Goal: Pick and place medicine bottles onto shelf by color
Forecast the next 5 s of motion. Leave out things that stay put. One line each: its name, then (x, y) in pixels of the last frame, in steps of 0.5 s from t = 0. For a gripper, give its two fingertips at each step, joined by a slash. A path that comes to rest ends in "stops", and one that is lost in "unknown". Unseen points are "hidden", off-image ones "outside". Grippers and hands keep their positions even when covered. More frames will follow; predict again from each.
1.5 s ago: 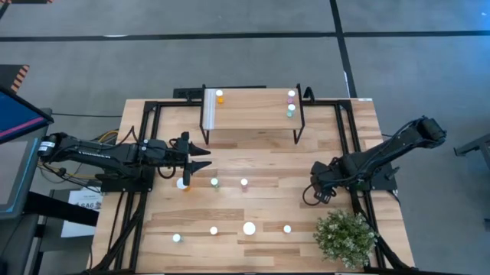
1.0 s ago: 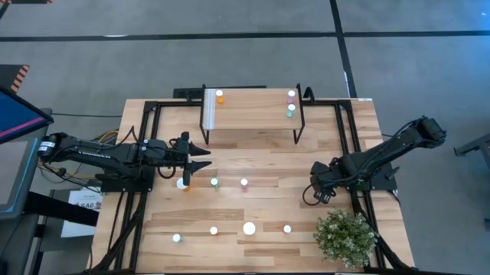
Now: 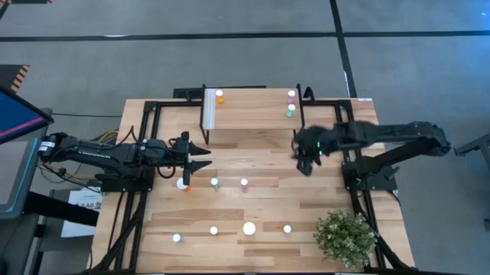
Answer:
robot's right gripper: (291, 157)/(294, 151) (275, 112)/(278, 106) (276, 99)/(279, 93) (275, 100)/(278, 95) (276, 101)/(279, 95) (275, 101)/(278, 95) (274, 103)/(278, 97) (273, 100)/(279, 91) (280, 95)/(287, 85) (278, 127)/(282, 115) (270, 163)/(271, 150)

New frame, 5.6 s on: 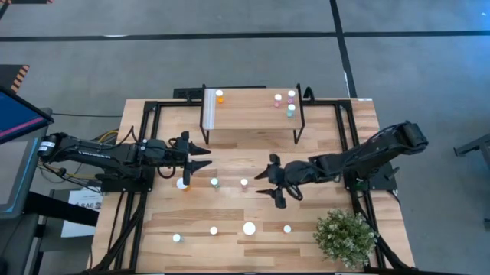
pink bottle with white cap: (244, 184) (244, 184) (244, 184) (244, 184) (244, 184) (244, 183) (247, 175) (260, 150) (273, 124) (278, 114) (277, 114)
robot's right gripper: (255, 191)/(255, 178) (250, 191)/(250, 179) (248, 189)/(249, 177) (243, 191)/(244, 180) (242, 187)/(243, 176) (243, 186)/(244, 178) (245, 176)/(245, 171) (267, 128)/(270, 124) (274, 115)/(278, 111) stops

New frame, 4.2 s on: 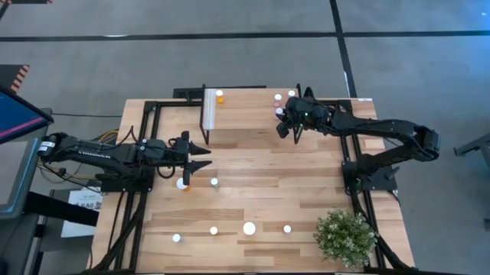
green bottle with white cap: (215, 183) (215, 183) (215, 183) (215, 183) (215, 183) (215, 183) (215, 183) (215, 183) (215, 182) (215, 182) (217, 164)
robot's left gripper: (211, 153)/(212, 161) (211, 153)/(212, 161) (211, 153)/(212, 161) (211, 153)/(212, 162) (213, 155)/(214, 163) (210, 166)/(210, 175) (209, 170)/(210, 180) (214, 173)/(216, 186) (214, 177)/(216, 187) (215, 177)/(216, 183) (217, 161)/(219, 166)
robot's right gripper: (276, 116)/(279, 112) (274, 117)/(279, 111) (272, 114)/(279, 107) (276, 121)/(282, 113) (276, 153)/(279, 142) (279, 169)/(281, 157) (276, 171)/(278, 159) stops

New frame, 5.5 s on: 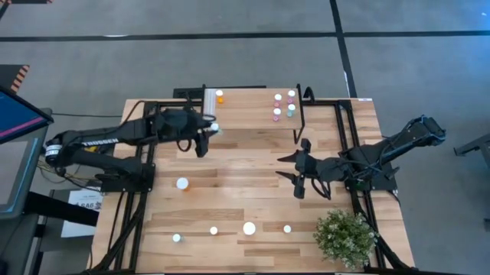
green bottle with white cap: (217, 128) (219, 110) stops
robot's left gripper: (215, 125)/(217, 130) (218, 108)/(220, 112) (217, 108)/(220, 111) (217, 108)/(221, 114) (209, 102)/(214, 109) (204, 127)/(207, 135) (198, 149)/(200, 158) (191, 165)/(192, 173) (180, 173)/(182, 180) stops

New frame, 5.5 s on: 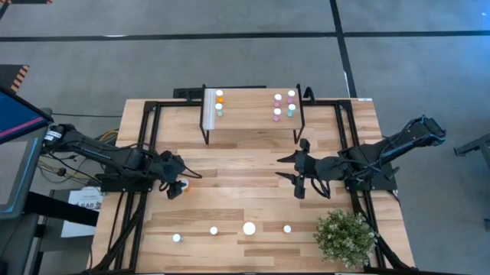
robot's left gripper: (182, 172)/(186, 184) (181, 174)/(185, 186) (180, 175)/(185, 187) (177, 174)/(183, 186) (171, 180)/(179, 190) (172, 186)/(181, 196) (173, 187)/(183, 197) (174, 185)/(184, 194) (170, 188)/(180, 196) (174, 189)/(185, 196) (175, 187)/(186, 192)

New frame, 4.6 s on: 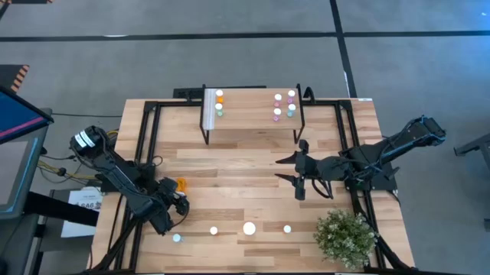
large orange bottle with white cap: (180, 187) (180, 186) (183, 186) (197, 179) (214, 169) (220, 168) (223, 170) (225, 173) (225, 170) (225, 164) (224, 170)
robot's left gripper: (176, 189)/(187, 196) (175, 186)/(185, 191) (177, 186)/(184, 190) (195, 181)/(201, 188) (214, 169)/(219, 178) (217, 168)/(221, 177) (219, 170)/(223, 178) (221, 173)/(225, 181) (221, 168)/(225, 180) (215, 152)/(221, 168) (209, 157)/(215, 174)
robot's right gripper: (275, 175)/(276, 162) (275, 174)/(276, 162) (275, 174)/(276, 162) (262, 186)/(261, 173) (239, 180)/(238, 169) (229, 175)/(227, 166) (228, 174)/(226, 161) (229, 172)/(226, 163) (229, 171)/(227, 164) (229, 166)/(229, 157) (227, 173)/(226, 163)

